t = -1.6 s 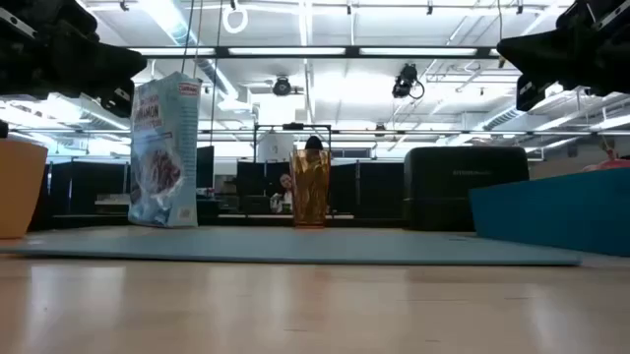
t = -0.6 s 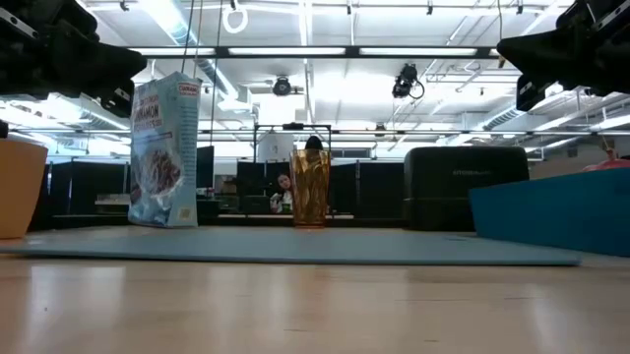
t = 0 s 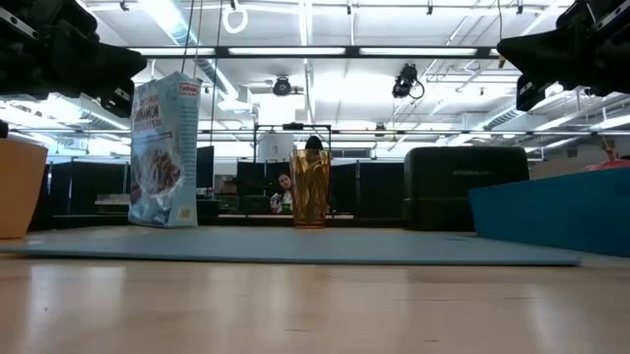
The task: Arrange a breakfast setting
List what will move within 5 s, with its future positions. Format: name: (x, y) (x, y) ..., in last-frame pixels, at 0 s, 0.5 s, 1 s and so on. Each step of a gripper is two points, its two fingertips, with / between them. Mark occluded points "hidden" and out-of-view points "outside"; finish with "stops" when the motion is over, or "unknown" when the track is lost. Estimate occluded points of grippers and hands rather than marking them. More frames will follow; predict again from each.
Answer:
orange plastic cup: (10, 189) (10, 189) (10, 189) (10, 189) (10, 189) (10, 189) (10, 189) (10, 189) (10, 189) (10, 189) (25, 178)
robot's left gripper: (145, 64)/(140, 60) (145, 64)/(140, 60) (145, 64)/(140, 59) (146, 48)/(141, 44) (156, 44)/(155, 43) (73, 39)/(73, 38) outside outside outside outside outside

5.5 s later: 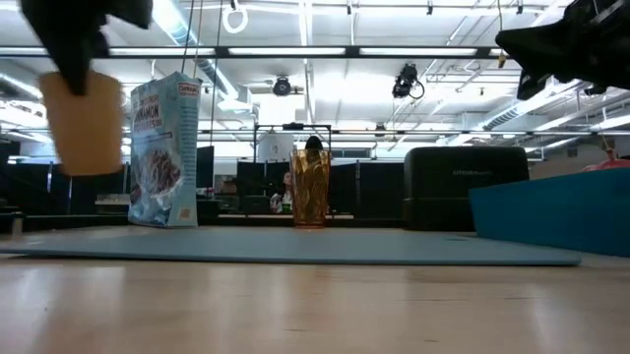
orange plastic cup: (84, 122) (159, 145) (213, 166) (210, 179) (214, 183) (215, 184) (215, 184) (215, 184) (215, 184) (217, 184) (222, 185)
robot's left gripper: (81, 96)/(81, 96) (191, 131)/(190, 130) (200, 143)/(199, 143) (191, 153)/(189, 152) (198, 153)/(189, 150) (183, 108)/(163, 97) (175, 18)/outside (128, 151)/(116, 149) (173, 203)/(154, 200) (181, 203)/(167, 203) (192, 200)/(183, 202)
robot's right gripper: (493, 38)/(492, 40) (499, 17)/(497, 19) (436, 23)/(435, 26) (363, 59)/(363, 61) (331, 115)/(334, 125) (264, 143)/(280, 161) (246, 155)/(262, 168) (234, 176)/(253, 184) (234, 173)/(250, 181) (218, 140)/(237, 156) (213, 138)/(233, 154)

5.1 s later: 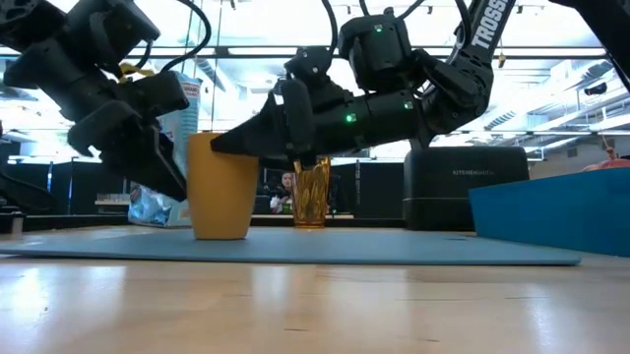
orange plastic cup: (222, 185) (237, 183) (276, 164) (330, 162) (384, 186) (385, 192) (391, 194) stops
robot's left gripper: (195, 198)/(187, 198) (208, 184)/(203, 180) (204, 179)/(199, 174) (196, 136)/(185, 118) (201, 127)/(190, 109) (199, 130)/(188, 112) (198, 131)/(187, 114) (199, 130)/(188, 112) (201, 123)/(188, 105) (213, 99)/(198, 81) (209, 100)/(195, 74)
robot's right gripper: (214, 143)/(233, 158) (215, 147)/(235, 159) (220, 143)/(239, 153) (330, 136)/(352, 143) (364, 169)/(390, 173) (361, 169)/(389, 170) (368, 173)/(393, 174) (398, 192)/(411, 193) (443, 147)/(452, 155) outside outside

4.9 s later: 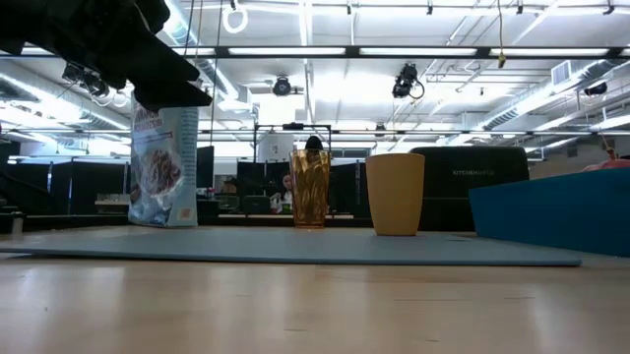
teal bowl: hidden hidden hidden (558, 68) (330, 82) (293, 135) (292, 166) (290, 192) (288, 199) stops
robot's left gripper: (211, 100)/(197, 75) (205, 93)/(185, 65) (208, 85)/(189, 52) (209, 71)/(191, 32) (184, 52)/outside (103, 2)/outside (108, 30)/outside (141, 46)/outside (109, 21)/outside outside outside
robot's right gripper: outside outside outside outside (340, 75)/(339, 75) (346, 164)/(345, 164) (355, 186)/(353, 185) (352, 187)/(339, 184) (361, 114)/(337, 110) (353, 39)/(342, 38) (364, 30)/(353, 29)

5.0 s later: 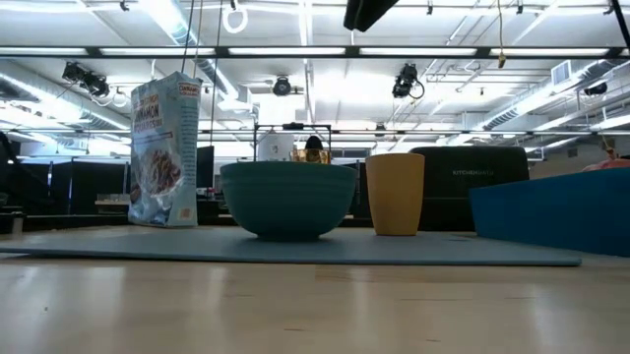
orange-red plate: hidden hidden hidden (79, 194) (86, 204) (106, 219) stops
red apple: (614, 197) (614, 197) (614, 197) (614, 197) (614, 197) (614, 197) (614, 197) (614, 197) (609, 181) (603, 166) (571, 134)
robot's left gripper: outside outside outside outside (8, 203)/outside (48, 182)/(11, 191) outside outside outside outside outside
robot's right gripper: (364, 30)/(353, 29) (408, 30)/(388, 28) (448, 40)/(428, 34) (513, 7)/(480, 10) outside (511, 32)/(474, 35) (512, 58)/(492, 59) (626, 139)/(623, 137) (619, 158)/(619, 156) (618, 164)/(618, 164) (564, 95)/(564, 95)

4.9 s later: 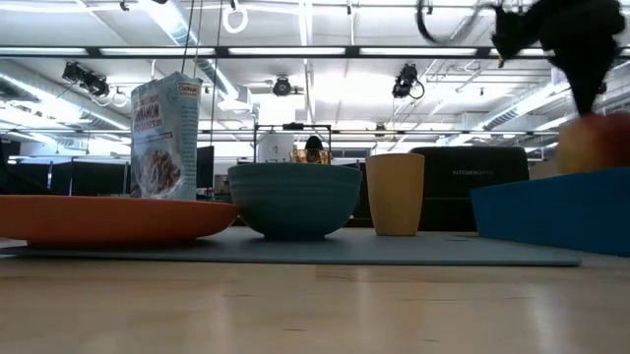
red apple: (598, 153) (461, 54) (286, 67) (222, 174) (216, 188) (213, 197) (213, 200) (214, 201) (217, 201) stops
robot's right gripper: (587, 113)/(587, 113) (462, 26)/(462, 27) (292, 38)/(292, 39) (228, 138)/(229, 138) (216, 148)/(216, 147) (215, 157)/(216, 157) (217, 167)/(218, 166) (210, 162)/(213, 160) (210, 159)/(216, 156) (255, 72)/(263, 73) (310, 96)/(320, 97)

